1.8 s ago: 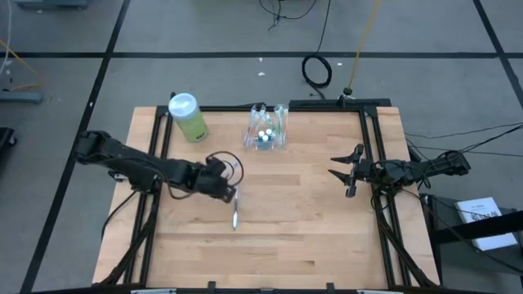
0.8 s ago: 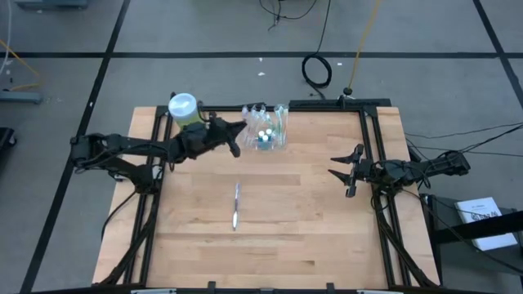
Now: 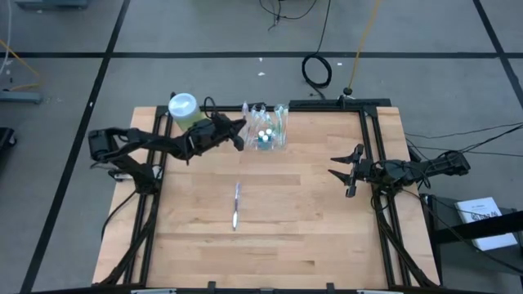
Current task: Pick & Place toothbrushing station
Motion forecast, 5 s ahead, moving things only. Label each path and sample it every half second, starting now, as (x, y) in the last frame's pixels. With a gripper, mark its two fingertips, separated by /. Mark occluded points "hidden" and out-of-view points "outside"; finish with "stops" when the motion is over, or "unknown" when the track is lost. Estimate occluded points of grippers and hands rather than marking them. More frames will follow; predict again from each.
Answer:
robot's left gripper: (246, 121)/(246, 121) (247, 128)/(247, 128) (247, 132)/(247, 132) (247, 134)/(248, 135) (246, 130)/(251, 135) (243, 157)/(248, 164) (238, 195)/(245, 202) (233, 199)/(241, 205) (228, 205)/(236, 210) (223, 204)/(228, 207) (229, 204)/(229, 204)

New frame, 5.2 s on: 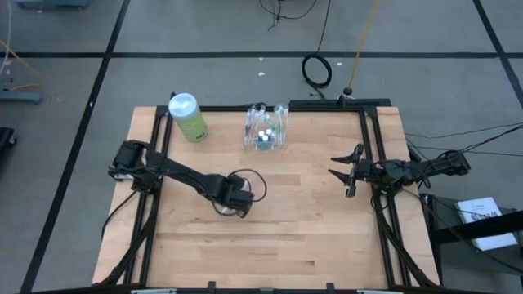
purple wrapped toothbrush: (235, 197) (257, 189) (265, 196) (256, 164) (246, 130) (247, 121) (247, 120) (249, 121) (252, 124) (250, 127) (249, 127)
robot's left gripper: (232, 199)/(232, 199) (257, 193)/(258, 193) (270, 204)/(270, 204) (257, 167)/(257, 167) (247, 127)/(247, 128) (247, 122)/(247, 122) (246, 122)/(247, 122) (250, 124)/(250, 124) (253, 128)/(253, 128) (252, 134)/(252, 134) (251, 135)/(252, 136)

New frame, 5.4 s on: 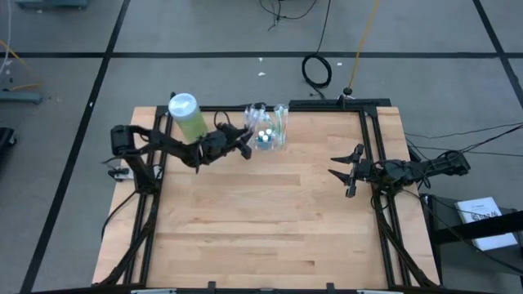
robot's left gripper: (249, 130)/(253, 133) (239, 124)/(244, 130) (210, 138)/(214, 145) (199, 143)/(204, 149) (201, 150)/(202, 158) (203, 156)/(204, 164) stops

